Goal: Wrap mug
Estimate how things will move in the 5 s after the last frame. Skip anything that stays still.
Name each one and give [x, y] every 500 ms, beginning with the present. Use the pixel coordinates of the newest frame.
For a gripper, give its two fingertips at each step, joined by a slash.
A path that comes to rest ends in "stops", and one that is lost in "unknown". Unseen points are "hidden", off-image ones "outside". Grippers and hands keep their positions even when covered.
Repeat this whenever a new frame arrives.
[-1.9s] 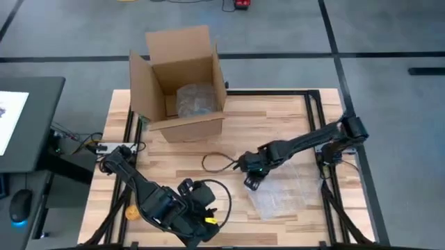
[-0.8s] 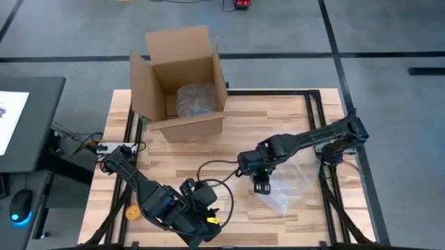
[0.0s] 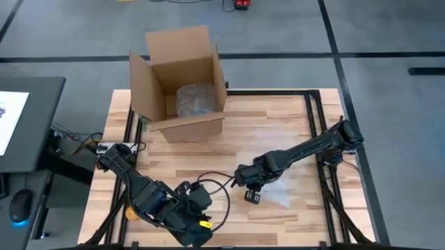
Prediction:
bubble wrap sheet: [266, 170] [264, 182] stops
left gripper: [211, 218]/[208, 208] [197, 226]/[193, 215] [194, 225]/[191, 213] [193, 226]/[191, 214] [192, 228]/[190, 215] [191, 230]/[189, 217] [189, 228]/[189, 215] [208, 193]/[206, 183] [212, 177]/[211, 168] [212, 169]/[212, 159] [214, 162]/[214, 153]
right gripper: [253, 184]/[258, 185] [254, 197]/[260, 197] [254, 196]/[259, 197] [253, 196]/[260, 197] [252, 195]/[260, 197] [251, 188]/[260, 191] [263, 145]/[272, 151] [266, 132]/[275, 139] [264, 138]/[272, 146] [262, 147]/[269, 155] [261, 163]/[267, 172]

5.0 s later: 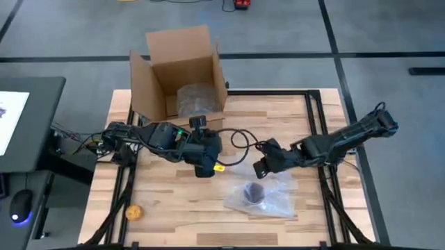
bubble wrap sheet: [264, 183] [264, 184] [259, 194] [257, 192] [257, 192] [257, 192] [257, 192] [257, 192] [257, 192] [258, 192] [263, 193]
left gripper: [214, 162]/[214, 153] [214, 162]/[214, 152] [218, 156]/[216, 147] [215, 190]/[216, 181] [223, 222]/[223, 212] [241, 222]/[238, 212] [240, 219]/[238, 210] [249, 213]/[247, 207] [257, 207]/[255, 204] [259, 201]/[257, 198] [243, 213]/[241, 210]
right gripper: [261, 163]/[267, 172] [263, 166]/[266, 170] [258, 183]/[260, 186] [252, 177]/[254, 180] [251, 182]/[253, 184] [251, 182]/[253, 185] [251, 182]/[253, 184] [253, 185]/[255, 187] [253, 190]/[255, 192] [252, 197]/[254, 199] [247, 203]/[249, 206]

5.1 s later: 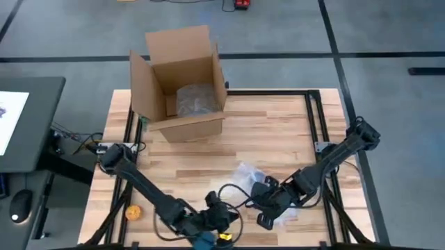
left gripper: [239, 216]/[237, 213] [244, 188]/[242, 185] [234, 182]/[233, 180] [224, 180]/[223, 177] [214, 191]/[212, 188] [215, 191]/[212, 188] [216, 187]/[214, 184] [218, 184]/[216, 181] stops
right gripper: [245, 204]/[248, 207] [245, 202]/[248, 206] [245, 203]/[248, 207] [245, 200]/[249, 205] [247, 184]/[253, 189] [249, 182]/[254, 186] [248, 179]/[253, 184] [247, 177]/[253, 182] [248, 177]/[255, 181] [246, 182]/[252, 185] [246, 180]/[252, 183]

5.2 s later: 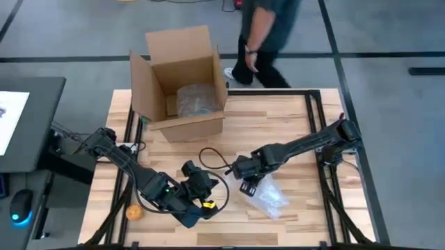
bubble wrap sheet: [259, 191] [260, 190] [260, 189] [259, 189] [257, 189] [256, 189] [255, 187] [254, 185] stops
left gripper: [219, 182]/[217, 179] [233, 182]/[231, 177] [246, 182]/[245, 175] [255, 185]/[254, 177] [255, 187]/[255, 180] [254, 185]/[254, 179] [254, 185]/[254, 178] [255, 186]/[255, 180] [257, 186]/[257, 178] [249, 194]/[250, 183] [247, 198]/[248, 185]
right gripper: [246, 178]/[253, 182] [260, 186]/[263, 192] [273, 193]/[273, 203] [277, 203]/[276, 214] [271, 210]/[270, 221] [272, 209]/[270, 220] [270, 198]/[268, 209] [266, 189]/[265, 199] [264, 184]/[263, 191] stops

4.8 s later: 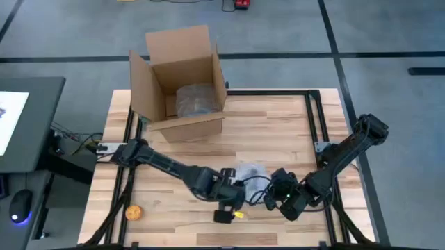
bubble wrap sheet: [252, 184] [252, 184] [251, 183] [249, 181] [249, 178] [251, 175] [252, 165] [252, 160] [255, 160] stops
left gripper: [243, 200]/[245, 187] [253, 195]/[252, 182] [253, 184]/[250, 176] [249, 182]/[247, 175] [249, 181]/[247, 174] [250, 178]/[248, 171] [251, 166]/[249, 160] [255, 159]/[253, 153] [256, 158]/[254, 150] [252, 162]/[250, 154] [253, 164]/[252, 156]
right gripper: [265, 185]/[264, 190] [265, 185]/[264, 190] [263, 186]/[263, 191] [254, 182]/[254, 187] [252, 175]/[252, 180] [254, 172]/[255, 177] [254, 161]/[256, 165] [261, 151]/[264, 157] [274, 146]/[278, 155] [263, 144]/[269, 152] [268, 143]/[273, 151]

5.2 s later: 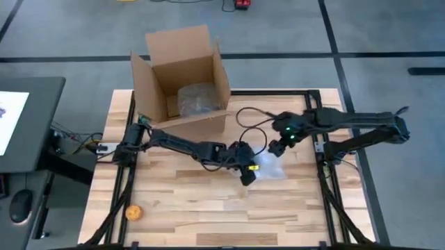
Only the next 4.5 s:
cardboard box: [181, 87] [181, 87] [181, 87] [181, 87] [181, 87] [181, 87] [183, 87] [187, 87] [227, 104] [244, 117]
bubble wrap sheet: [257, 163] [259, 162] [260, 162] [254, 168] [238, 142] [220, 107] [202, 92] [195, 94] [241, 115] [229, 128]
bubble-wrapped blue item: [197, 101] [197, 101] [197, 101] [197, 101] [197, 101] [197, 101] [197, 101] [199, 103] [222, 119] [245, 142]
left gripper: [254, 165]/[253, 156] [257, 167]/[256, 156] [236, 195]/[235, 185] [208, 197]/[206, 187] [193, 170]/[193, 161] [182, 135]/[183, 128] [177, 127]/[179, 122] [176, 127]/[178, 123] [170, 103]/[171, 99] [159, 92]/[160, 87]
right gripper: [272, 142]/[277, 151] [265, 145]/[271, 153] [256, 151]/[263, 157] [255, 159]/[259, 162] [247, 131]/[250, 135] [237, 95]/[240, 101] [220, 81]/[223, 86] [207, 84]/[211, 89] [241, 107]/[245, 110] [234, 110]/[238, 114]

